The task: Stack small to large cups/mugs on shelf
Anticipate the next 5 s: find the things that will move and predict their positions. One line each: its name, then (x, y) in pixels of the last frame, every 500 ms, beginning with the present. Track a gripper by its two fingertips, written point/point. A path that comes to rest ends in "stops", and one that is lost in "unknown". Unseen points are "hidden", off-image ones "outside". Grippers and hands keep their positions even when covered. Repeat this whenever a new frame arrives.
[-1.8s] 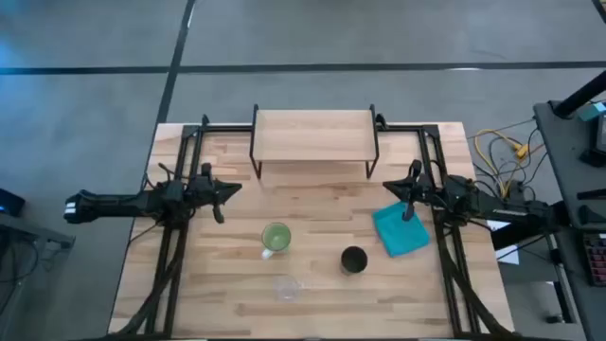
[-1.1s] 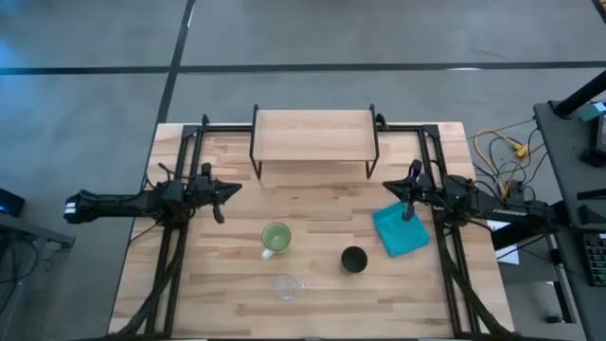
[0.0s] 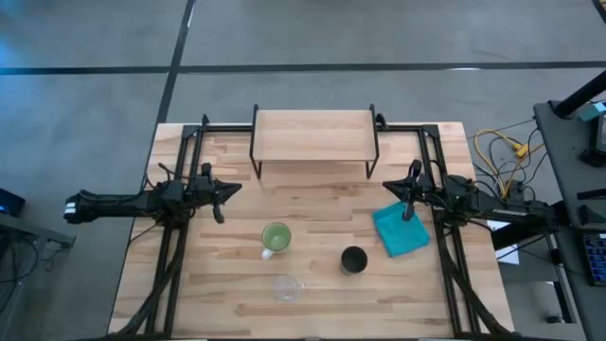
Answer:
robot's left gripper: (243, 188)/(243, 188) (243, 188)/(243, 188) (243, 188)/(243, 188) (242, 183)/(242, 183) (238, 176)/(238, 176) (244, 164)/(244, 164) (239, 153)/(239, 153) (234, 151)/(234, 151) (228, 153)/(228, 153) (222, 153)/(222, 153) (213, 151)/(213, 151)
robot's right gripper: (382, 183)/(382, 183) (382, 183)/(382, 183) (383, 183)/(383, 183) (386, 178)/(386, 178) (390, 178)/(390, 178) (396, 167)/(396, 167) (382, 170)/(382, 170) (366, 208)/(366, 208) (361, 231)/(361, 231) (356, 233)/(356, 233) (374, 235)/(374, 233)

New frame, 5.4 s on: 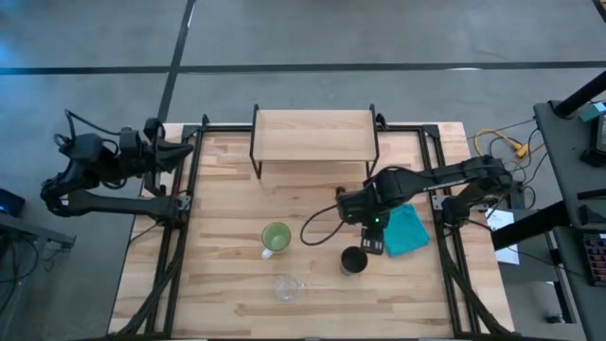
dark tumbler cup: (353, 260) (352, 261) (352, 261) (351, 262) (350, 262) (349, 260) (351, 242) (338, 195) (346, 147) (356, 131) (356, 130)
robot's left gripper: (205, 149)/(205, 149) (197, 147)/(197, 147) (196, 147)/(196, 147) (196, 147)/(196, 147) (196, 147)/(196, 147) (196, 147)/(196, 147) (196, 147)/(196, 147) (203, 139)/(203, 139) (218, 138)/(218, 138) (231, 138)/(231, 138) (274, 129)/(274, 129)
robot's right gripper: (368, 240)/(369, 234) (357, 250)/(359, 245) (355, 254)/(357, 249) (353, 253)/(355, 249) (351, 252)/(353, 248) (350, 250)/(351, 247) (356, 235)/(356, 235) (348, 184)/(348, 184) (361, 134)/(361, 134) (372, 118)/(372, 118) (369, 119)/(369, 119)

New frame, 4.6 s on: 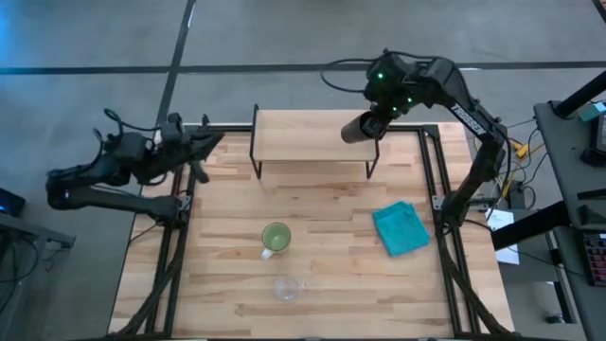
robot's left gripper: (235, 135)/(235, 135) (282, 128)/(282, 128) (315, 115)/(315, 115) (335, 125)/(335, 125) (337, 132)/(337, 132) (334, 125)/(334, 125) (336, 127)/(336, 127) (338, 131)/(338, 131) stops
robot's right gripper: (371, 118)/(371, 118) (369, 119)/(369, 119) (366, 121)/(366, 121) (363, 120)/(363, 120) (363, 119)/(363, 119) (363, 119)/(363, 119) (362, 118)/(362, 118) (362, 118)/(362, 118) (361, 117)/(361, 117) stops

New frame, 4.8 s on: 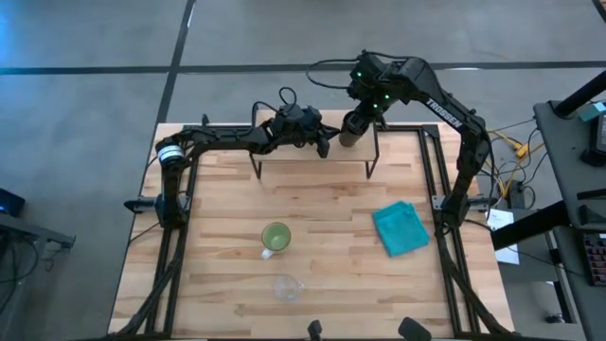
robot's left gripper: (340, 130)/(340, 130) (340, 130)/(340, 130) (339, 129)/(339, 129) (339, 128)/(339, 128) (339, 128)/(339, 128) (335, 124)/(335, 124) (299, 129)/(299, 129) (263, 168)/(263, 168) (269, 202)/(269, 202) (273, 221)/(273, 221) (275, 227)/(275, 227)
robot's right gripper: (358, 118)/(358, 117) (353, 120)/(355, 118) (353, 117)/(355, 114) (355, 111)/(357, 109) (356, 109)/(358, 107) (363, 110)/(365, 108) (362, 142)/(364, 140) (337, 186)/(338, 183) (326, 197)/(327, 195) stops

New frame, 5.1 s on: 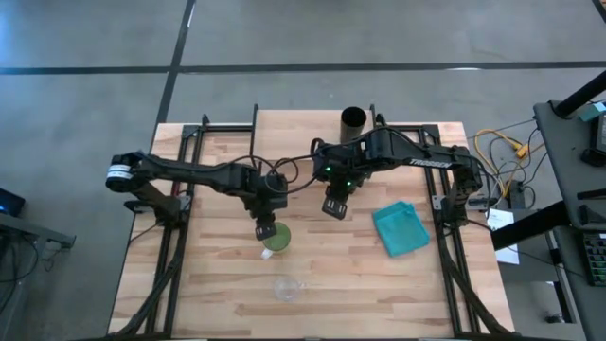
robot's left gripper: (276, 227)/(276, 227) (276, 225)/(276, 225) (276, 225)/(276, 225) (278, 226)/(278, 226) (280, 225)/(280, 225) (281, 227)/(281, 227) (288, 228)/(288, 228) (293, 225)/(293, 230) (286, 219)/(285, 223) stops
robot's right gripper: (327, 198)/(328, 196) (327, 198)/(328, 196) (327, 198)/(328, 196) (321, 207)/(322, 204) (306, 220)/(305, 217) stops

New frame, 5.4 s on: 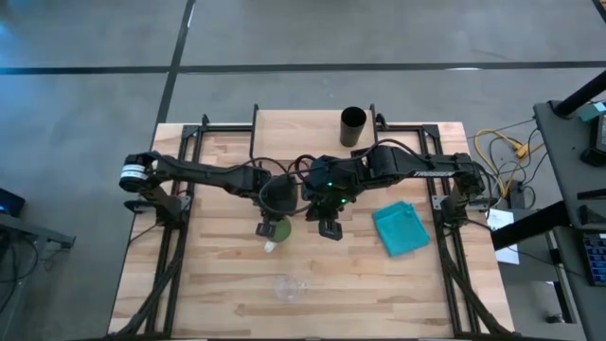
green and white mug: (277, 232) (284, 206) (291, 180) (300, 158) (309, 136) (305, 132) (304, 132) (305, 134) stops
robot's left gripper: (286, 218)/(286, 218) (295, 205)/(295, 205) (295, 166)/(295, 167) (297, 136)/(297, 136) (305, 119)/(305, 119) (300, 115)/(300, 115) (300, 119)/(300, 119) (301, 119)/(301, 119) (302, 117)/(302, 118) (307, 111)/(308, 113) (304, 105)/(304, 107)
robot's right gripper: (307, 220)/(307, 217) (310, 220)/(310, 217) (325, 205)/(326, 203) (329, 194)/(329, 192) stops

